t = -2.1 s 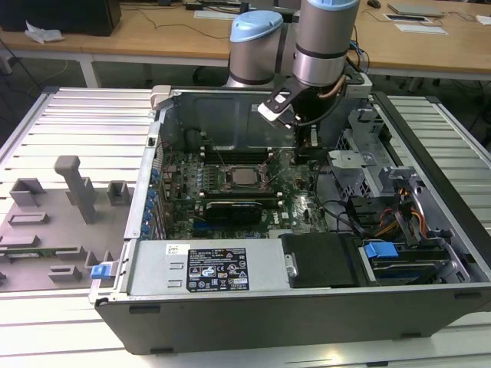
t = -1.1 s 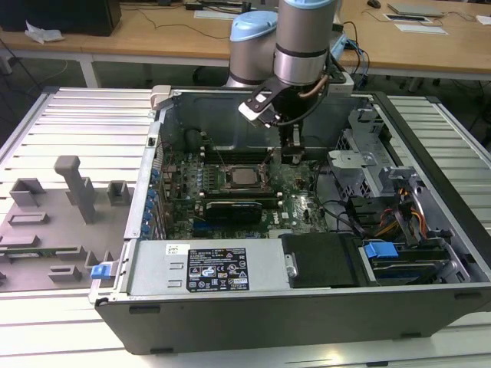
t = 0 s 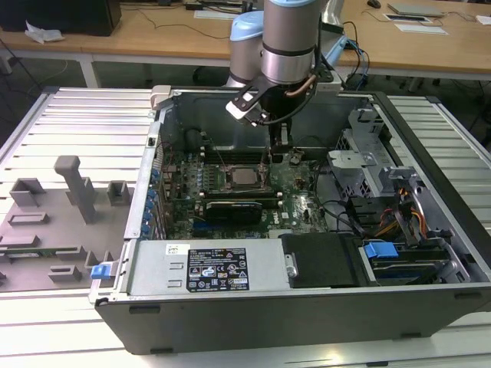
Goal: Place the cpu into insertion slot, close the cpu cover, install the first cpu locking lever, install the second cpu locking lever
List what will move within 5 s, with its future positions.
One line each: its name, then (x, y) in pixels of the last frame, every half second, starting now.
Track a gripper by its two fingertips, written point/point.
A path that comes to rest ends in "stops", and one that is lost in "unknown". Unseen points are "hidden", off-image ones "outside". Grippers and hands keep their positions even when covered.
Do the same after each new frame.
metal cpu cover frame: (263, 165) (258, 169) (252, 173) (246, 176) stops
thin metal cpu locking lever: (268, 170) (261, 171) (255, 173) (249, 174) stops
gripper: (276, 162)/(276, 162) (273, 162)/(273, 162) (270, 162)/(270, 161) (266, 162)/(266, 161) (259, 162)/(259, 162) (251, 164)/(251, 164) (246, 168)/(246, 167) stops

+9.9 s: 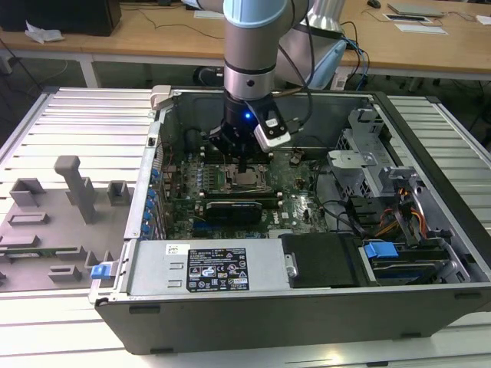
thin metal cpu locking lever: (248, 175) (245, 179) (245, 181) (244, 183) stops
gripper: (243, 171)/(242, 171) (242, 175)/(242, 175) (237, 176)/(237, 176) (233, 176)/(233, 176) stops

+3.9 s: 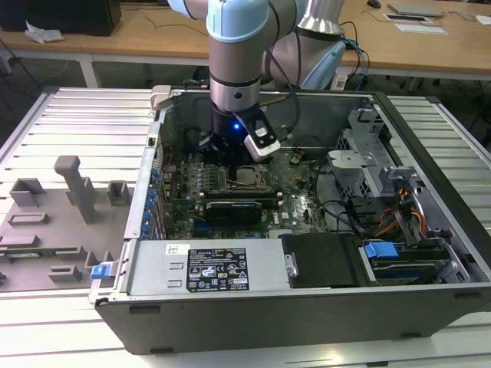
gripper: (233, 179)/(233, 179) (234, 178)/(233, 178) (232, 178)/(232, 178) (232, 179)/(232, 179) (232, 179)/(232, 179) (233, 177)/(232, 177) (240, 177)/(240, 177) (245, 177)/(245, 177) (245, 171)/(245, 171) (246, 164)/(246, 164) (246, 164)/(246, 164)

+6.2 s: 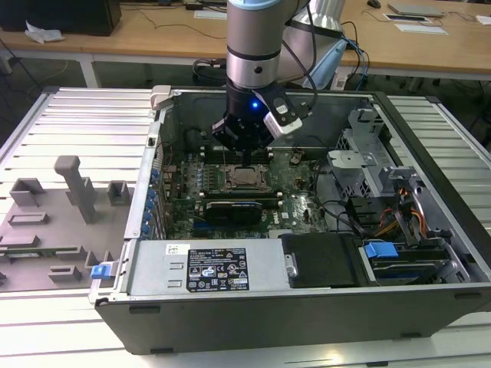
thin metal cpu locking lever: (224, 152) (224, 152) (224, 152) (224, 152) (224, 152) (224, 152) (224, 152) (224, 152) (227, 152) (229, 152) (238, 157)
gripper: (246, 164)/(246, 164) (243, 164)/(243, 164) (240, 164)/(240, 164) (236, 164)/(236, 164) (227, 165)/(226, 165) (222, 163)/(222, 163) (220, 158)/(219, 158) (218, 153)/(217, 153) (218, 150)/(217, 150) (227, 150)/(227, 150) (240, 151)/(240, 151)

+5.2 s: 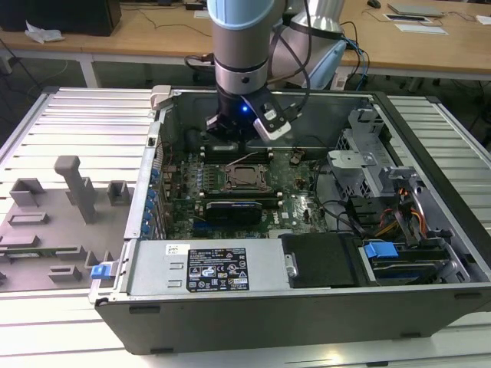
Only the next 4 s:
gripper: (242, 152)/(242, 152) (243, 153)/(243, 153) (245, 155)/(244, 155) (245, 156)/(245, 157) (246, 157)/(245, 157) (246, 157)/(246, 157) (247, 158)/(247, 158) (250, 158)/(249, 158) (252, 158)/(252, 158)

